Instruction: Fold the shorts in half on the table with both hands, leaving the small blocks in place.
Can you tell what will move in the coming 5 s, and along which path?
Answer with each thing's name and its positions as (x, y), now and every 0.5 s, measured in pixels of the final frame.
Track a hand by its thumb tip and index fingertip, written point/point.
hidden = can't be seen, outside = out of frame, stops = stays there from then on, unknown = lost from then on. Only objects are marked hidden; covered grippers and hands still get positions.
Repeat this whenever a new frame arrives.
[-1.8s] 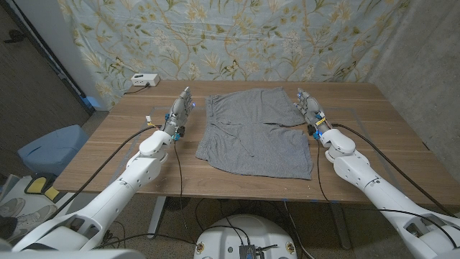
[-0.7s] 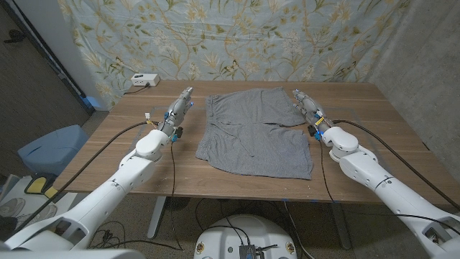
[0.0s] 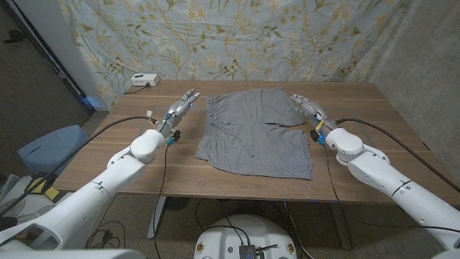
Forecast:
left robot hand: (199, 94)/(194, 89) (204, 101)/(197, 93) (205, 109)/(198, 98) (207, 117)/(199, 103) (211, 126)/(205, 109) (213, 134)/(209, 117) (213, 143)/(212, 124) (211, 152)/(213, 128) (207, 157)/(212, 131) (204, 157)/(210, 134) (202, 156)/(208, 135)
right robot hand: (295, 109)/(290, 96) (289, 103)/(293, 99) (288, 110)/(293, 104) (288, 119)/(293, 110) (288, 128)/(294, 118) (290, 138)/(294, 126) (291, 149)/(294, 133) (293, 158)/(296, 141) (294, 167)/(300, 147) (295, 172)/(298, 151) (294, 172)/(295, 153)

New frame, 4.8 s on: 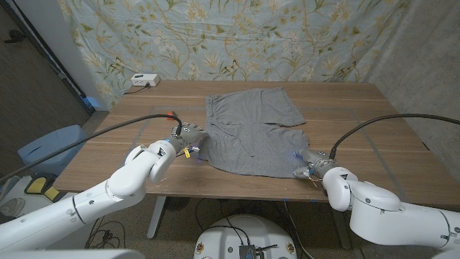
grey shorts: (254, 134) (254, 133) (254, 132) (254, 132) (254, 132) (254, 132) (254, 132) (254, 131) (254, 129) (255, 125) (255, 124)
left robot hand: (202, 156)/(208, 135) (203, 156)/(208, 134) (203, 157)/(208, 132) (206, 154)/(210, 124) (207, 154)/(213, 128) (207, 156)/(216, 138) (210, 154)/(218, 142) (213, 150)/(217, 142) (209, 145)/(212, 137) (202, 137)/(204, 128) (197, 130)/(200, 120)
right robot hand: (295, 173)/(296, 153) (294, 170)/(293, 152) (293, 166)/(290, 151) (291, 160)/(291, 149) (290, 160)/(293, 150) (289, 160)/(292, 150) (289, 160)/(291, 150) (289, 158)/(291, 147) (296, 154)/(298, 144) (308, 149)/(309, 139) (312, 137)/(311, 129)

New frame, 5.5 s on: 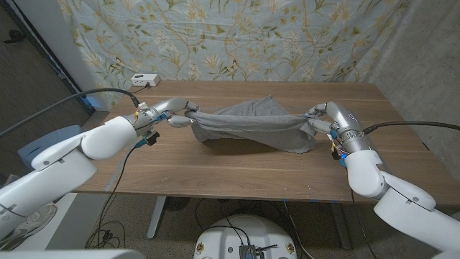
grey shorts: (254, 124) (247, 121) (246, 117) (241, 112) (239, 110) (236, 110) (232, 112) (236, 118) stops
left robot hand: (193, 122)/(197, 111) (187, 113)/(191, 103) (185, 110)/(189, 101) (184, 104)/(186, 96) (185, 102)/(185, 96) (183, 106)/(183, 99) (183, 106)/(179, 97) (183, 104)/(178, 95) (194, 107)/(189, 98) (203, 117)/(197, 107) (203, 127)/(199, 113)
right robot hand: (308, 121)/(308, 114) (300, 105)/(298, 98) (294, 91)/(294, 83) (287, 81)/(286, 75) (280, 78)/(280, 72) (273, 78)/(272, 72) (270, 78)/(270, 71) (272, 81)/(273, 73) (273, 86)/(272, 80) (269, 96)/(268, 91) (264, 105)/(262, 100)

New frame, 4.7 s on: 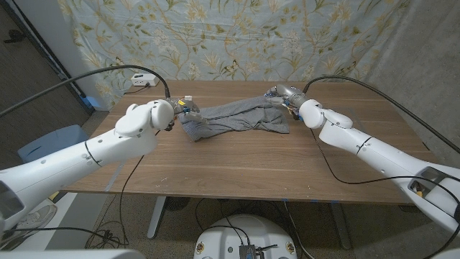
grey shorts: (236, 118) (236, 118) (236, 118) (236, 118) (236, 117) (236, 116) (236, 116) (239, 113) (243, 110) (249, 108) (254, 105)
left robot hand: (205, 121)/(198, 110) (201, 130)/(199, 115) (201, 136)/(201, 119) (203, 136)/(203, 121) (203, 133)/(205, 120) (204, 130)/(207, 119) (206, 127)/(210, 118) (209, 118)/(214, 110) (216, 105)/(221, 96) (228, 92)/(235, 80) (245, 88)/(254, 78)
right robot hand: (267, 99)/(266, 94) (262, 107)/(260, 103) (259, 113)/(257, 108) (259, 115)/(257, 110) (259, 116)/(257, 110) (258, 118)/(257, 111) (256, 119)/(258, 112) (254, 120)/(256, 112) stops

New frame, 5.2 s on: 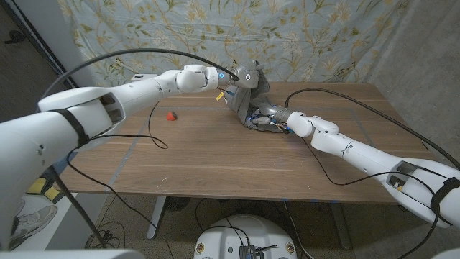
grey shorts: (257, 104) (262, 106) (264, 109) (264, 112) stops
left robot hand: (253, 89)/(262, 78) (269, 91)/(280, 77) (275, 90)/(285, 74) (278, 80)/(290, 69) (272, 80)/(288, 65) (265, 82)/(284, 62) (258, 82)/(276, 59) (249, 72)/(257, 54) (238, 69)/(240, 56) (227, 70)/(226, 62) (215, 71)/(211, 68)
right robot hand: (252, 120)/(254, 112) (254, 120)/(256, 112) (255, 120)/(257, 112) (255, 120)/(257, 112) (262, 113)/(264, 106) (272, 105)/(273, 99) (281, 98)/(281, 92) (287, 90)/(283, 87) (296, 87)/(293, 81) (309, 86)/(308, 76) (321, 86)/(323, 70)

